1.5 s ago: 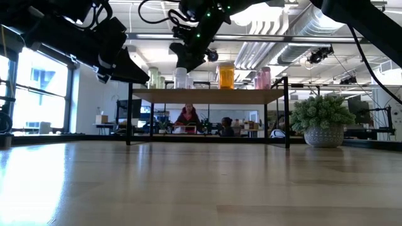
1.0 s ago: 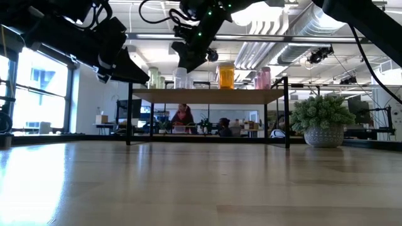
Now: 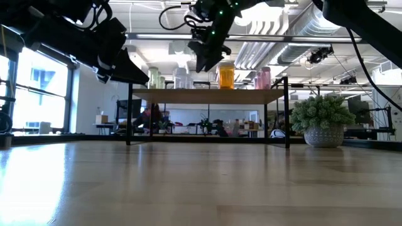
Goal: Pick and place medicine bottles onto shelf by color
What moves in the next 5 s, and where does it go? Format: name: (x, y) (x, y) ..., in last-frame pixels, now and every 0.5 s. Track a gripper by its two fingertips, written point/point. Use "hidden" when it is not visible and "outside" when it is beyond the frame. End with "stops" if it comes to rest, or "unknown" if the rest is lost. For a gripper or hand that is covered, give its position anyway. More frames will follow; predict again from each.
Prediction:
robot's left gripper: (146, 82)/(149, 81) (146, 82)/(149, 81) (149, 81)/(150, 78) (145, 44)/(146, 37) (131, 34)/(131, 27) (128, 31)/(124, 22) (112, 43)/(105, 33) (102, 42)/(93, 32) (107, 60)/(103, 53) stops
robot's right gripper: (197, 72)/(204, 71) (206, 74)/(213, 72) (220, 62)/(226, 60) (241, 41)/(247, 42) (265, 40)/(271, 42) (300, 38)/(306, 43) (323, 30)/(323, 41) (320, 20)/(316, 35) (311, 52)/(305, 65) (314, 50)/(306, 65) (314, 50)/(306, 65)

